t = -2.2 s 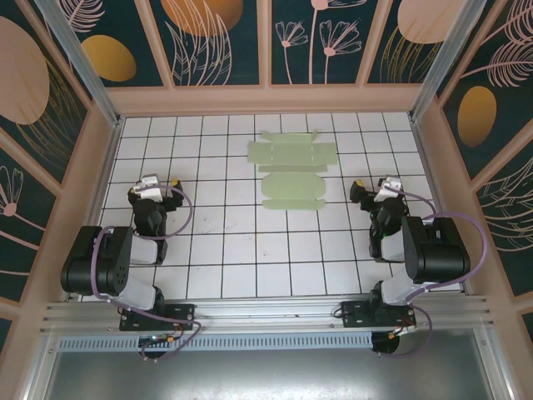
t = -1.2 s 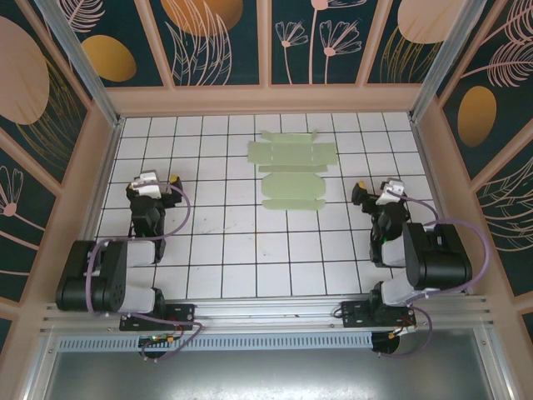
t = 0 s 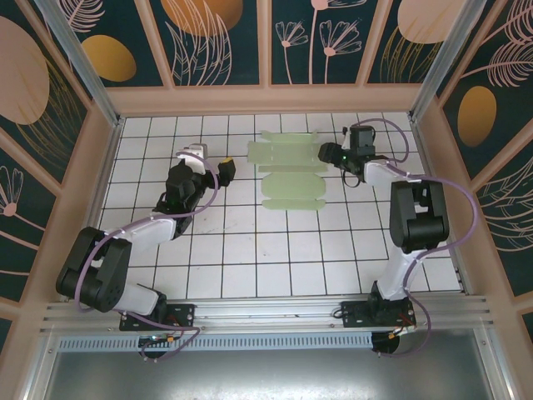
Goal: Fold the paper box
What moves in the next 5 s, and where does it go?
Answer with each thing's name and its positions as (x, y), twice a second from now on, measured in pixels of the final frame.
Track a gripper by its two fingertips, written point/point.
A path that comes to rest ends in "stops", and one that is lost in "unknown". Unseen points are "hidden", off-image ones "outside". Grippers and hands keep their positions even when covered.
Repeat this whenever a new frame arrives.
light green paper box: (293, 169) (293, 169) (280, 171) (266, 173) (265, 174) (259, 177) (249, 180) (247, 182) (247, 187) (249, 196) (252, 206)
robot's left gripper: (203, 156)/(229, 159) (204, 157)/(230, 160) (204, 158)/(231, 161) (203, 159)/(229, 161) (204, 161)/(230, 162) (203, 166)/(229, 166) (198, 189)/(222, 187) (199, 189)/(222, 186) (196, 198)/(219, 194) (217, 190)/(238, 185) (242, 204)/(254, 199)
robot's right gripper: (323, 152)/(338, 157) (322, 164)/(332, 170) (311, 171)/(320, 176) (274, 195)/(285, 197) (292, 153)/(307, 157) (287, 154)/(301, 158) (282, 194)/(295, 195) (278, 167)/(291, 168) (275, 181)/(286, 182) (277, 195)/(296, 197) (296, 183)/(315, 188)

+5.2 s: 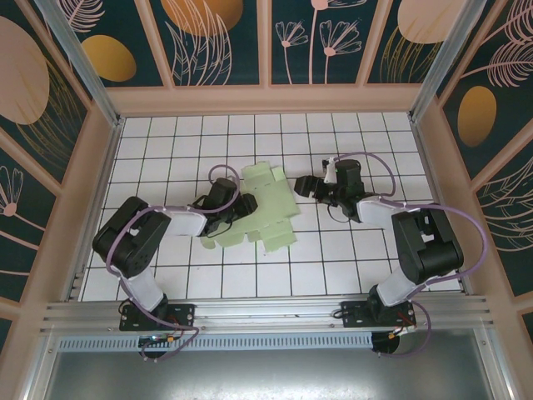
light green paper box: (253, 210) (254, 208) (254, 205) (254, 200) (259, 194) (263, 188) (265, 186) (264, 188) (261, 188) stops
robot's left gripper: (244, 207)/(254, 203) (245, 206)/(255, 201) (246, 204)/(257, 200) (234, 202)/(256, 193) (208, 207)/(230, 195) (207, 208)/(230, 196) (208, 208)/(231, 196) (218, 179)/(241, 172) (228, 161)/(247, 163) (237, 160)/(253, 165) (242, 164)/(256, 169)
robot's right gripper: (296, 185)/(312, 190) (290, 186)/(301, 190) (287, 194)/(288, 194) (291, 185)/(291, 185) (299, 180)/(299, 180) (298, 180)/(298, 179) (297, 177)/(297, 177) (293, 175)/(294, 175) stops

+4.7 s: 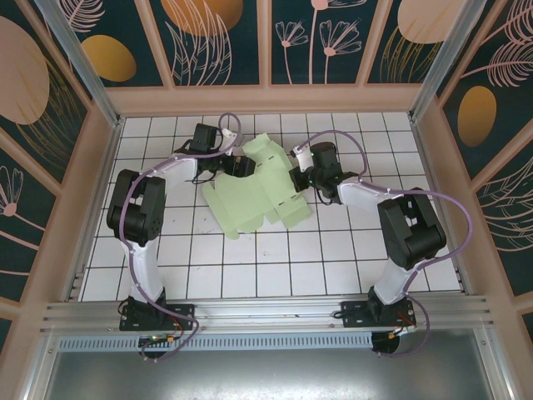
light green paper box: (258, 188) (259, 188) (263, 192) (265, 197) (265, 196) (264, 195) (265, 196) (264, 195) (261, 193) stops
robot's left gripper: (239, 162)/(254, 167) (246, 167)/(259, 172) (252, 175)/(263, 181) (253, 187)/(261, 190) (253, 185)/(255, 186) (254, 184)/(255, 185) (255, 186)/(256, 186) (250, 181)/(261, 184) (253, 133)/(267, 133) (267, 143)/(270, 143) (268, 165)/(270, 164)

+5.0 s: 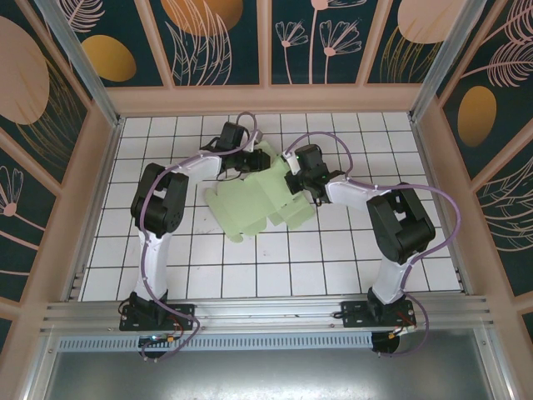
light green paper box: (260, 193) (256, 193) (260, 190) (266, 191) (272, 194) (275, 192) (272, 200) (272, 206) (273, 206) (271, 206) (262, 208)
robot's left gripper: (268, 165)/(270, 164) (274, 162)/(276, 161) (261, 160)/(274, 158) (212, 154)/(233, 148) (204, 160)/(224, 152) (208, 152)/(228, 144) (209, 154)/(228, 145) (220, 157)/(235, 151) (231, 162)/(242, 159) (238, 175)/(249, 173) (234, 177)/(247, 175)
robot's right gripper: (292, 174)/(292, 174) (287, 175)/(288, 174) (292, 173)/(292, 173) (297, 170)/(297, 170) (298, 173)/(298, 172) (295, 165)/(295, 165) (284, 172)/(284, 172) (284, 177)/(284, 176) (286, 175)/(286, 175) (286, 175)/(286, 175) (276, 176)/(276, 176)

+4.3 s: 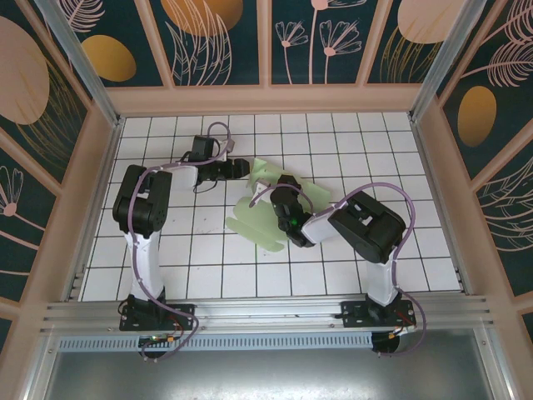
light green paper box: (274, 206) (266, 207) (257, 209) (256, 208) (257, 208) (258, 206) (259, 212) (266, 208) (268, 203) stops
robot's left gripper: (238, 172)/(249, 169) (238, 180)/(250, 178) (223, 164)/(239, 162) (220, 165)/(236, 163) (220, 166)/(236, 164) (220, 166)/(236, 164) (212, 166)/(228, 162) (201, 169)/(218, 163) (207, 171)/(222, 165) (219, 166)/(231, 161) (229, 173)/(240, 172)
robot's right gripper: (286, 175)/(286, 175) (281, 176)/(281, 175) (278, 182)/(278, 181) (280, 184)/(284, 180) (287, 184)/(292, 180) (287, 188)/(289, 187) (285, 188)/(285, 188) (284, 176)/(284, 176) stops

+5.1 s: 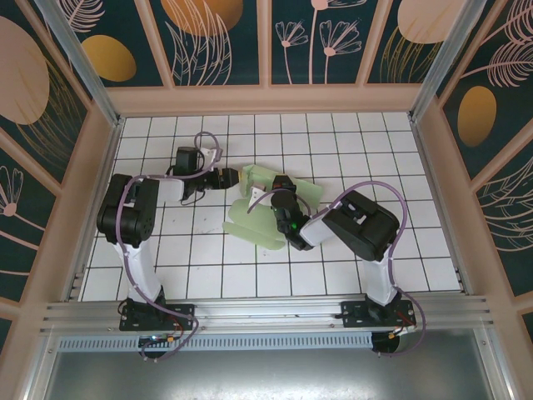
light green paper box: (271, 205) (271, 205) (271, 206) (268, 205) (264, 205) (258, 205) (254, 208) (253, 207) (252, 208) (251, 213) (246, 224)
robot's left gripper: (230, 177)/(240, 177) (239, 179)/(248, 182) (240, 178)/(249, 183) (243, 180)/(249, 183) (243, 180)/(249, 183) (240, 179)/(247, 183) (241, 180)/(246, 182) (242, 180)/(244, 181) (241, 181)/(243, 181) (243, 182)/(244, 183) (235, 190)/(236, 190)
robot's right gripper: (281, 175)/(281, 175) (281, 175)/(281, 174) (281, 175)/(281, 175) (278, 175)/(279, 175) (276, 174)/(276, 173) (272, 174)/(272, 174) (270, 177)/(270, 176) (262, 182)/(267, 169) (272, 149)/(288, 139) (274, 155)/(286, 155) (246, 169)/(256, 169)

